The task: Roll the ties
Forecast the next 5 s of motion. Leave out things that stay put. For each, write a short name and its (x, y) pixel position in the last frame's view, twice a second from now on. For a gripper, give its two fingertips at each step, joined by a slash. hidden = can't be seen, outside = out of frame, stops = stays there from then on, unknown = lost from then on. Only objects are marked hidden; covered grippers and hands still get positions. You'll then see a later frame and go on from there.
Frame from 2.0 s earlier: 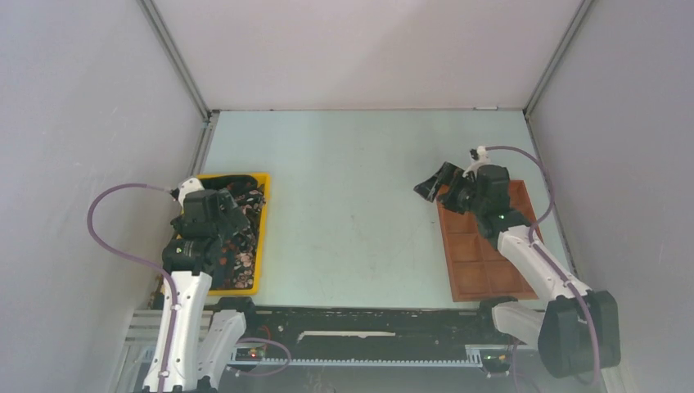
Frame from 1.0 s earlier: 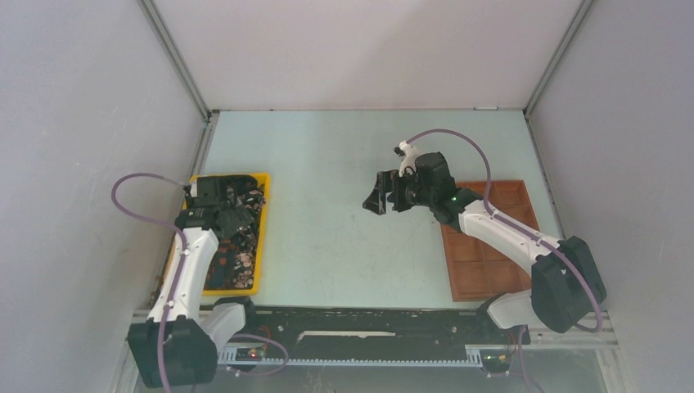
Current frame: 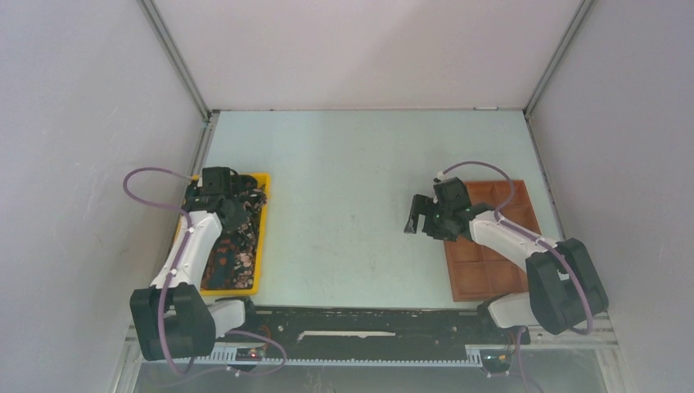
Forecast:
black floral tie: (243, 229) (243, 229) (243, 229) (243, 229) (237, 227) (241, 204) (280, 161) (349, 134) (379, 205) (369, 220) (360, 215)
wooden compartment tray: (492, 239) (520, 239) (528, 239) stops
robot's left gripper: (240, 223)/(241, 222) (232, 224)/(243, 215) (219, 224)/(246, 208) (234, 218)/(234, 218) (222, 201)/(222, 201) (238, 157)/(238, 157) (299, 92)/(299, 92) (358, 64)/(358, 64) (353, 199)/(353, 199) (330, 199)/(330, 199) (314, 188)/(314, 188)
robot's right gripper: (406, 230)/(433, 235) (436, 217)/(461, 230) (442, 217)/(467, 232) (442, 217)/(466, 231) (440, 218)/(464, 232) (425, 205)/(450, 213) (418, 191)/(442, 189) (422, 188)/(445, 174) (403, 214)/(422, 198) (390, 237)/(413, 230) (359, 239)/(376, 218)

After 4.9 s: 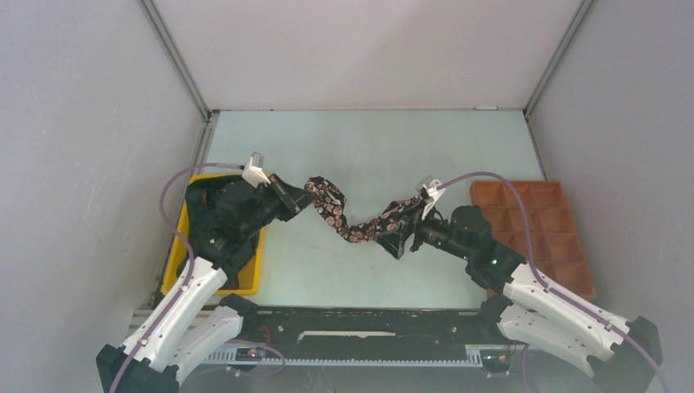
black floral tie: (361, 218) (355, 196) (367, 222) (369, 240) (366, 249) (364, 249) (369, 240) (376, 181) (398, 146) (396, 214) (402, 222)
robot's left gripper: (317, 194)/(317, 194) (314, 165)/(314, 165) (336, 201)/(336, 201) (337, 249)/(337, 249) (331, 260)/(331, 260) (328, 264)/(328, 264) (329, 259)/(329, 259) (356, 186)/(356, 186) (376, 135)/(376, 135) (368, 220)/(368, 220) (354, 252)/(354, 252)
robot's right gripper: (373, 236)/(391, 218) (337, 233)/(356, 208) (373, 201)/(390, 187) (382, 220)/(408, 223) (342, 235)/(370, 236) (352, 249)/(366, 247) (363, 240)/(363, 240) (385, 146)/(385, 146) (423, 94)/(423, 94) (417, 179)/(417, 179) (417, 213)/(424, 219)

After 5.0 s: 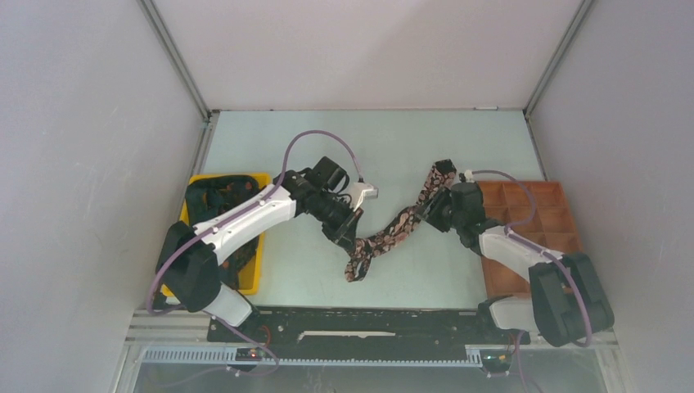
black floral tie: (402, 221) (398, 230) (390, 239) (389, 238) (386, 228) (388, 219) (395, 226) (399, 232) stops
robot's left gripper: (355, 250)/(355, 250) (340, 265)/(345, 270) (314, 244)/(332, 252) (296, 242)/(315, 247) (284, 235)/(305, 239) (278, 231)/(299, 234) (272, 229)/(293, 230) stops
robot's right gripper: (416, 210)/(423, 215) (430, 218)/(440, 224) (418, 209)/(429, 212) (413, 213)/(423, 215) (413, 199)/(422, 201) (412, 189)/(419, 191) (411, 190)/(434, 194) (422, 189)/(448, 197) (435, 194)/(462, 202) (440, 198)/(459, 205) (446, 197)/(449, 198)

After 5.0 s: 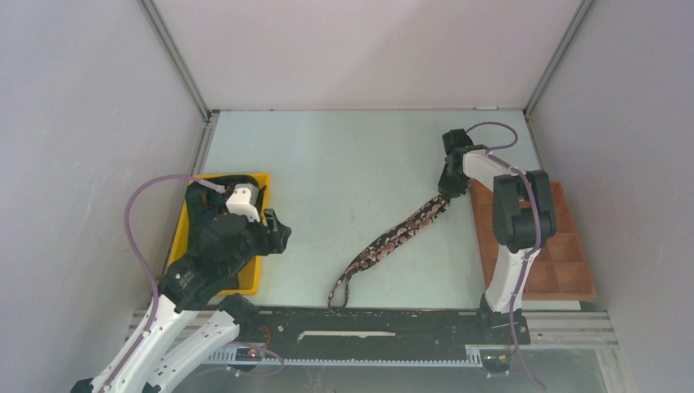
black floral tie: (403, 230) (417, 207) (430, 191) (430, 191) (430, 191) (428, 191) (424, 194) (424, 194) (424, 194) (422, 194) (416, 190)
robot's left gripper: (269, 228)/(290, 228) (272, 229)/(293, 229) (309, 252)/(327, 253) (342, 256)/(359, 258) (362, 265)/(362, 265) (338, 242)/(338, 242) (334, 266)/(346, 273) (346, 245)/(366, 254) (383, 259)/(392, 263) (379, 239)/(386, 241) (354, 229)/(361, 231)
robot's right gripper: (445, 196)/(449, 197) (457, 162)/(460, 164) (457, 149)/(479, 161) (431, 185)/(457, 193) (436, 201)/(462, 209) (433, 206)/(459, 214) (423, 221)/(446, 227) (439, 209)/(459, 218) (448, 176)/(463, 184) (432, 185)/(446, 191) (403, 184)/(414, 187)

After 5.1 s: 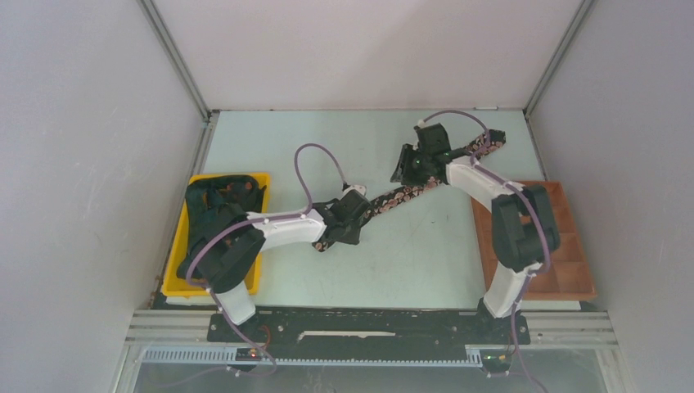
robot's left gripper: (348, 236)/(356, 238) (363, 236)/(368, 236) (371, 228)/(374, 228) (371, 219)/(374, 219) (370, 217)/(373, 216) (336, 228)/(345, 227) (290, 224)/(304, 218) (289, 229)/(301, 220) (305, 227)/(313, 219) (310, 224)/(311, 223) (302, 219)/(302, 219)
robot's right gripper: (393, 180)/(401, 182) (373, 186)/(375, 186) (377, 196)/(377, 196) (380, 199)/(380, 199) (387, 202)/(387, 202) (385, 188)/(388, 189) (374, 202)/(383, 202) (370, 207)/(383, 206) (365, 207)/(376, 207) (363, 210)/(373, 210) (350, 214)/(357, 214)

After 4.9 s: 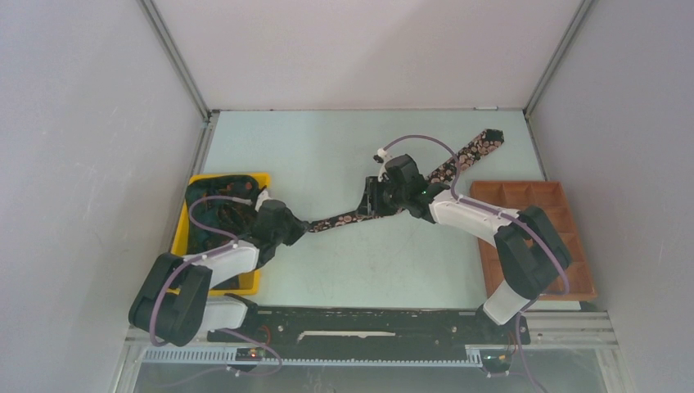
black floral tie: (412, 192) (400, 191) (394, 190) stops
robot's left gripper: (308, 225)/(308, 225) (290, 223)/(290, 223) (277, 230)/(286, 222) (325, 176)/(330, 175) (360, 180)/(364, 179) (370, 192)/(375, 191) (375, 195)/(379, 194) (376, 199)/(380, 198) (370, 199)/(379, 196) (337, 188)/(355, 184) (282, 222)/(301, 215)
robot's right gripper: (357, 213)/(365, 212) (349, 214)/(356, 214) (391, 196)/(397, 198) (396, 205)/(398, 205) (392, 207)/(393, 207) (391, 206)/(391, 206) (390, 204)/(390, 204) (390, 204)/(390, 204) (390, 204)/(390, 204) (389, 209)/(389, 209) (379, 203)/(379, 203)

